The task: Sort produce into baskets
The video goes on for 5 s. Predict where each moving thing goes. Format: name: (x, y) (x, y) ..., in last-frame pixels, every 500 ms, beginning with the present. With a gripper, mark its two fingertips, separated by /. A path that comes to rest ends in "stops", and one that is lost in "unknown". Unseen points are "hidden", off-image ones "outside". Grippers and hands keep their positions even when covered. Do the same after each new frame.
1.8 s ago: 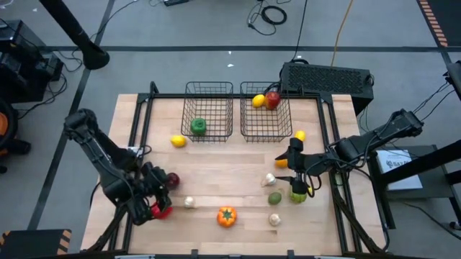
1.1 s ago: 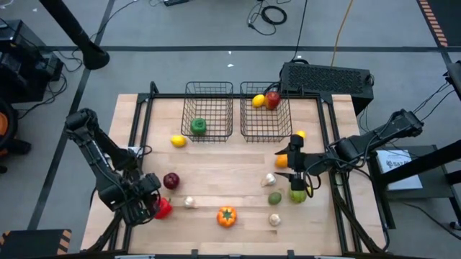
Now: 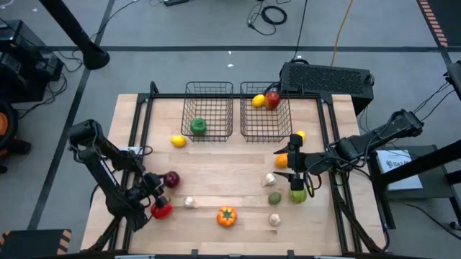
dark red onion: (171, 179) (171, 178) (171, 178) (172, 178) (180, 174) (210, 165) (247, 124) (257, 95) stops
robot's left gripper: (166, 175)/(169, 181) (166, 176)/(169, 180) (167, 178)/(168, 178) (166, 178)/(167, 178) (176, 174)/(177, 174) (208, 166)/(208, 167) (243, 124)/(243, 124) (256, 92)/(256, 92) (253, 93)/(253, 93) (252, 90)/(253, 91) (254, 94)/(255, 95)
robot's right gripper: (273, 172)/(273, 154) (273, 172)/(273, 154) (273, 172)/(273, 154) (273, 172)/(273, 154) (273, 172)/(273, 154) (273, 171)/(273, 154) (277, 165)/(279, 147) (283, 162)/(285, 145) stops

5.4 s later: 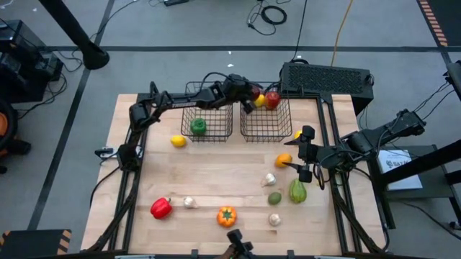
dark red onion: (253, 94) (258, 104) (264, 117) (262, 117) (273, 119) stops
robot's left gripper: (251, 91)/(251, 92) (250, 93)/(250, 95) (248, 92)/(250, 96) (250, 100)/(251, 104) (215, 147)/(216, 152) (192, 158)/(194, 162) (181, 170)/(182, 174) (181, 185)/(183, 190) (185, 198)/(186, 204) (192, 203)/(191, 215) (203, 205)/(199, 215)
robot's right gripper: (282, 162)/(284, 145) (282, 162)/(284, 145) (282, 162)/(284, 145) (283, 162)/(284, 145) (282, 166)/(283, 149) (277, 170)/(276, 152) (273, 173)/(272, 154) stops

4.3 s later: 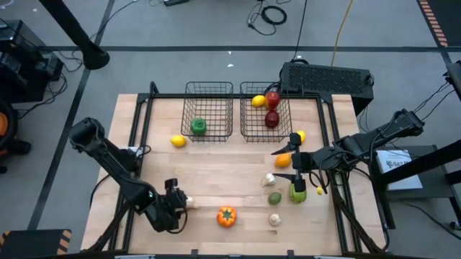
robot's left gripper: (187, 199)/(188, 211) (200, 204)/(197, 216) (202, 202)/(197, 212) (201, 203)/(195, 213) (193, 197)/(188, 207) (191, 193)/(187, 204) (182, 189)/(183, 204) (187, 192)/(188, 208) (185, 190)/(186, 206) (185, 192)/(185, 204) (184, 194)/(184, 203)

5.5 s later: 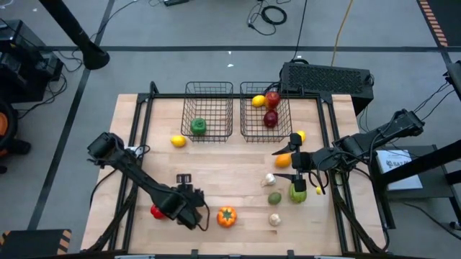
white garlic bulb: hidden (220, 163) hidden hidden (218, 95) (220, 103) (221, 110) (222, 115) stops
robot's left gripper: (192, 191)/(192, 199) (218, 159)/(218, 167) (216, 112)/(215, 119) (213, 89)/(216, 96) (213, 91)/(217, 97) (211, 91)/(216, 98) (212, 89)/(219, 97) (212, 125)/(219, 136) (209, 152)/(213, 165) stops
robot's right gripper: (273, 174)/(272, 155) (273, 174)/(272, 155) (273, 174)/(272, 155) (274, 174)/(272, 155) (274, 173)/(273, 155) (275, 173)/(273, 155) (275, 174)/(274, 156) (274, 176)/(273, 159) (270, 194)/(269, 178) (271, 187)/(269, 172) (272, 184)/(268, 170)

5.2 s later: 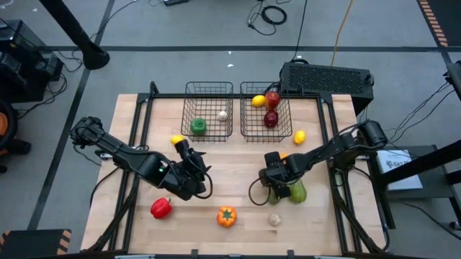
white garlic bulb: hidden hidden hidden hidden (230, 128) (223, 80) hidden hidden (217, 136) stops
robot's left gripper: (206, 153)/(211, 166) (206, 153)/(211, 165) (206, 152)/(211, 165) (193, 142)/(199, 154) (184, 133)/(191, 144) (193, 154)/(198, 166) (190, 148)/(195, 160) (190, 143)/(195, 155) (190, 139)/(196, 151) (190, 133)/(196, 144) (195, 138)/(202, 149)
robot's right gripper: (272, 184)/(268, 171) (270, 182)/(267, 172) (268, 181)/(265, 171) (244, 179)/(239, 168) (231, 127)/(229, 117) (219, 84)/(225, 74) (214, 105)/(219, 96) (217, 114)/(223, 104) (236, 130)/(241, 114) (276, 170)/(280, 154) (282, 175)/(284, 160)

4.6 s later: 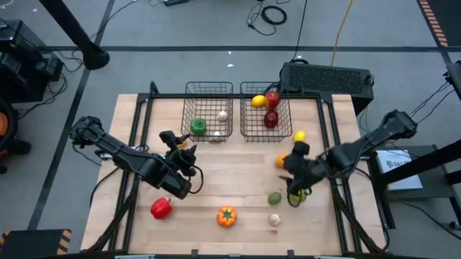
orange fruit: (283, 160) (283, 160) (283, 160) (283, 160) hidden hidden hidden hidden (260, 147) (257, 118) (265, 106)
robot's left gripper: (190, 134)/(196, 145) (195, 138)/(202, 149) (198, 139)/(204, 151) (200, 143)/(206, 154) (201, 147)/(206, 159) stops
robot's right gripper: (279, 176)/(282, 160) (282, 173)/(284, 158) (282, 171)/(283, 154) (283, 168)/(283, 152) (283, 168)/(283, 152) (282, 170)/(282, 154) (283, 167)/(283, 156) (280, 171)/(281, 159) (254, 160)/(255, 146) (251, 116)/(258, 104) (268, 109)/(276, 99)

